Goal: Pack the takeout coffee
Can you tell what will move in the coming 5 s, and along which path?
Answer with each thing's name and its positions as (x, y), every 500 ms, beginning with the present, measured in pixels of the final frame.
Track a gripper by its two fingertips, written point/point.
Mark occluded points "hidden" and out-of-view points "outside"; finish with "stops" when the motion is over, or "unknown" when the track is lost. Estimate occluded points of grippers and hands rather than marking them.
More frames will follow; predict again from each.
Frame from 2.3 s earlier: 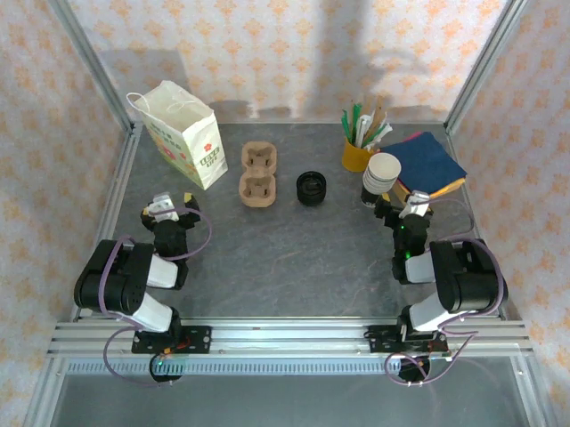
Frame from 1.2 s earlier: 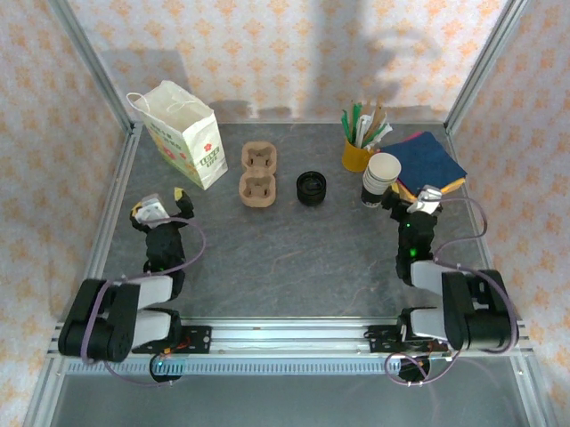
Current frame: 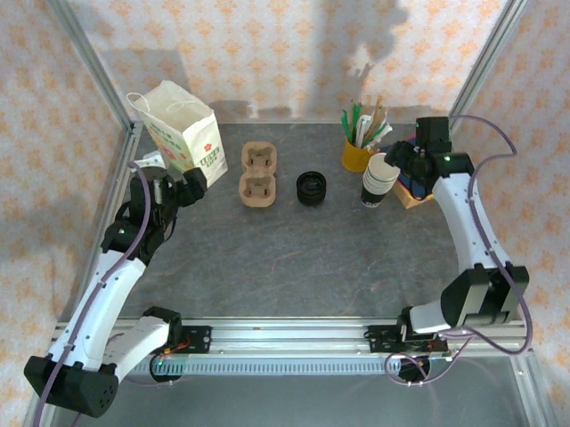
green paper cup: (382, 171) (382, 171) (382, 171) (380, 170) (387, 139) (353, 172) (320, 205) (293, 232) stops
robot's left gripper: (166, 184)/(195, 173) (175, 184)/(204, 176) (178, 187)/(207, 179) (178, 188)/(206, 180) (177, 188)/(206, 180) (177, 187)/(206, 178) (177, 185)/(205, 176) (176, 185)/(205, 175) (178, 183)/(207, 174) (176, 179)/(205, 170) (175, 179)/(204, 170)
robot's right gripper: (394, 157)/(414, 170) (392, 169)/(403, 175) (396, 171)/(400, 173) (398, 170)/(398, 170) (408, 139)/(408, 139) (352, 166)/(352, 166) (317, 222)/(317, 222) (310, 226)/(310, 226) (307, 230)/(309, 231) (296, 211)/(311, 212) (322, 176)/(338, 180)

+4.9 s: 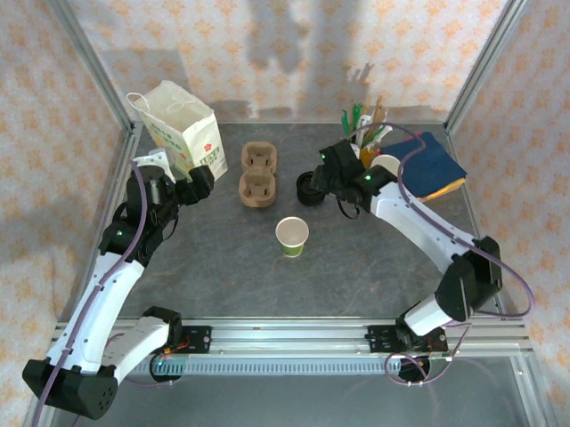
black plastic cup lid: (311, 185) (311, 185) (311, 185) (309, 184) (305, 183) (304, 180) (302, 176) (300, 173) (299, 170) (289, 172) (281, 173)
robot's left gripper: (175, 179)/(204, 170) (175, 178)/(205, 168) (177, 177)/(206, 168) (177, 178)/(207, 169) (192, 175)/(218, 167) (252, 180)/(272, 173) (273, 175)/(291, 166) (293, 177)/(302, 172) (294, 172)/(298, 170) (283, 169)/(287, 167) (273, 172)/(275, 169)
robot's right gripper: (320, 178)/(337, 182) (321, 179)/(336, 183) (320, 186)/(330, 188) (321, 185)/(323, 186) (317, 185)/(318, 185) (317, 185)/(318, 185) (316, 181)/(317, 181) (315, 178)/(316, 178) (316, 173)/(322, 175) (331, 156)/(348, 153) (307, 187)/(321, 168)

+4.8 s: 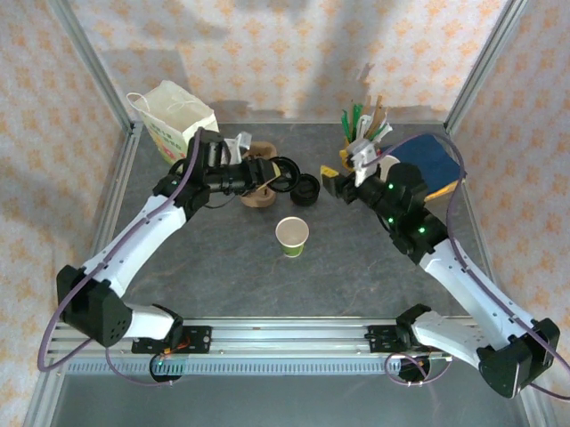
black plastic cup lid: (282, 174) (279, 172) (278, 174) (275, 184) (276, 184) (275, 185) (274, 185) (273, 184) (273, 175) (269, 172) (269, 190)
robot's left gripper: (276, 175)/(279, 172) (272, 176)/(274, 172) (271, 179)/(273, 176) (269, 189)/(271, 186) (269, 189)/(271, 186) (269, 190)/(272, 186) (269, 190)/(272, 187) (267, 190)/(272, 181) (229, 166)/(243, 151) (205, 175)/(223, 163) (215, 183)/(230, 172)
robot's right gripper: (323, 167)/(340, 154) (300, 201)/(310, 182) (297, 195)/(305, 178) (295, 193)/(300, 179) (292, 194)/(296, 182) (291, 197)/(294, 183) (289, 196)/(291, 185) (289, 193)/(289, 192) (289, 191)/(289, 191) (278, 181)/(278, 181) (284, 204)/(284, 204)

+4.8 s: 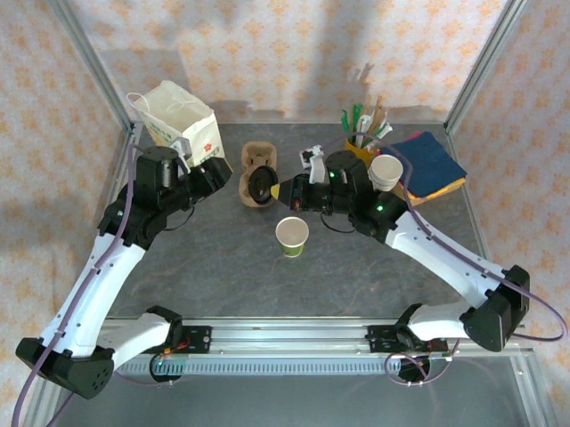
black plastic cup lid: (263, 184) (278, 199) (294, 215) (301, 223) (299, 228) (296, 230) stops
robot's left gripper: (211, 178)/(227, 167) (223, 189)/(237, 178) (228, 191)/(241, 179) (231, 195)/(243, 183) (231, 198)/(244, 186) (231, 198)/(244, 186) (231, 202)/(244, 190) (231, 204)/(245, 193) (241, 212)/(259, 201) (254, 214)/(273, 206) (268, 224)/(285, 219)
robot's right gripper: (275, 191)/(275, 191) (300, 210)/(300, 210) (311, 220)/(311, 220) (310, 226)/(310, 226) (309, 234)/(309, 234) (307, 236)/(310, 239) (306, 234)/(310, 239) (305, 223)/(313, 230) stops

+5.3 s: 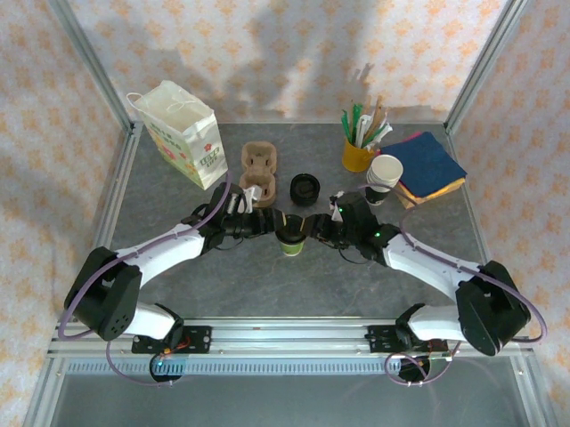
robot's left gripper: (270, 226)/(285, 221) (270, 225)/(284, 221) (269, 228)/(283, 224) (268, 229)/(282, 224) (269, 230)/(282, 226) (270, 229)/(284, 226) (267, 229)/(281, 226) (250, 209)/(265, 206) (217, 200)/(232, 195) (217, 207)/(233, 202) (217, 209)/(232, 204)
robot's right gripper: (303, 228)/(313, 232) (302, 228)/(312, 232) (302, 228)/(312, 232) (302, 228)/(312, 233) (302, 228)/(312, 233) (303, 228)/(312, 233) (301, 225)/(312, 230) (298, 211)/(314, 219) (285, 215)/(304, 221) (279, 231)/(307, 232) (277, 232)/(306, 231)

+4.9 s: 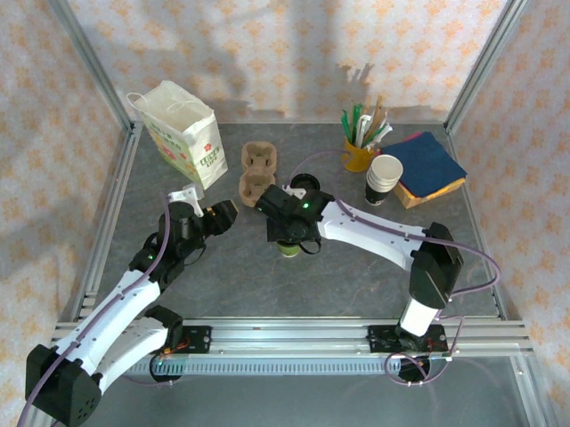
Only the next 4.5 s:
green paper cup: (289, 238) (289, 238) (289, 237) (289, 237) (290, 234) (325, 225) (362, 221) (391, 217) (407, 217) (407, 217)
black plastic cup lid: (289, 231) (288, 231) (288, 230) (288, 230) (290, 228) (326, 219) (362, 213) (392, 209) (408, 208) (408, 208)
robot's right gripper: (278, 232)/(306, 230) (277, 233)/(303, 231) (278, 232)/(305, 230) (277, 234)/(304, 232) (281, 231)/(305, 229) (317, 221)/(342, 223) (356, 213)/(380, 220) (386, 207)/(408, 217) (401, 206)/(424, 217) (400, 204)/(427, 217)

